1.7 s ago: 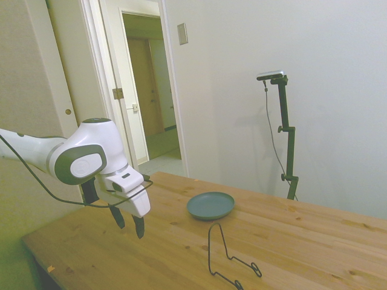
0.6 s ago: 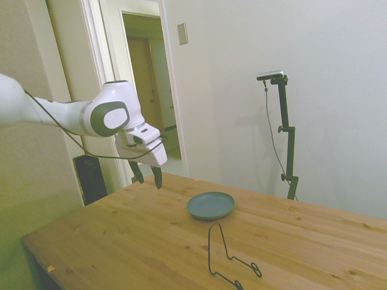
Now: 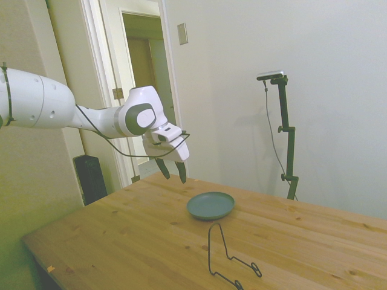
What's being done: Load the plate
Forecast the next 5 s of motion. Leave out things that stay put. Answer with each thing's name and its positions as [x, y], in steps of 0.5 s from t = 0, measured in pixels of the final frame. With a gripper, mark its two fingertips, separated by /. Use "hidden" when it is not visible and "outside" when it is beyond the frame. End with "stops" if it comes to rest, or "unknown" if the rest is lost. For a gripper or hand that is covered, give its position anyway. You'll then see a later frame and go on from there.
gripper: [183, 180]/[169, 176] [191, 186]/[177, 183] [198, 191]/[185, 187] [197, 200]/[184, 196] [196, 201]/[184, 197] [198, 202]/[186, 198] [200, 203]/[188, 200] [200, 204]/[188, 201] [201, 204]/[189, 201] [199, 204]/[191, 203] [198, 204]/[195, 203]

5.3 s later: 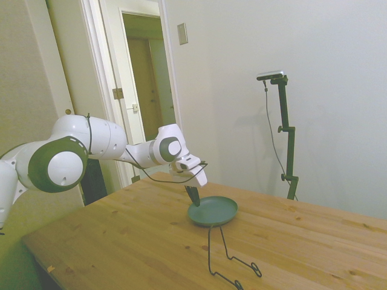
teal plate: [213, 211] [212, 211] [204, 210] [187, 195] [170, 185] [156, 181] [153, 179] [161, 174] [173, 170] [188, 172] [211, 180]
gripper: [197, 203]/[197, 203] [195, 199]/[195, 199] [187, 192]/[187, 192] [170, 177]/[170, 177] [150, 164]/[150, 164] [135, 162]/[135, 162] [131, 159]/[131, 159] [143, 154]/[143, 154] [151, 148]/[151, 148] [163, 145]/[163, 145] [187, 152]/[187, 152]

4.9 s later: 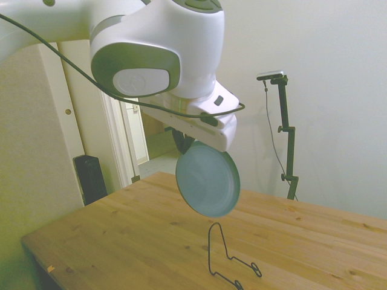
teal plate: [208, 178] [224, 188] [231, 200] [222, 214] [222, 222] [224, 229] [227, 236] [228, 240] [228, 242] [229, 245] [231, 249]
gripper: [183, 150]/[183, 150] [206, 156]/[206, 156] [212, 169]/[212, 169] [202, 187]/[202, 187] [198, 194]/[198, 194] [202, 201]/[202, 201] [206, 206]/[206, 206] [207, 210]/[207, 210] [207, 212]/[207, 212] [208, 214]/[208, 214] [207, 220]/[207, 220]

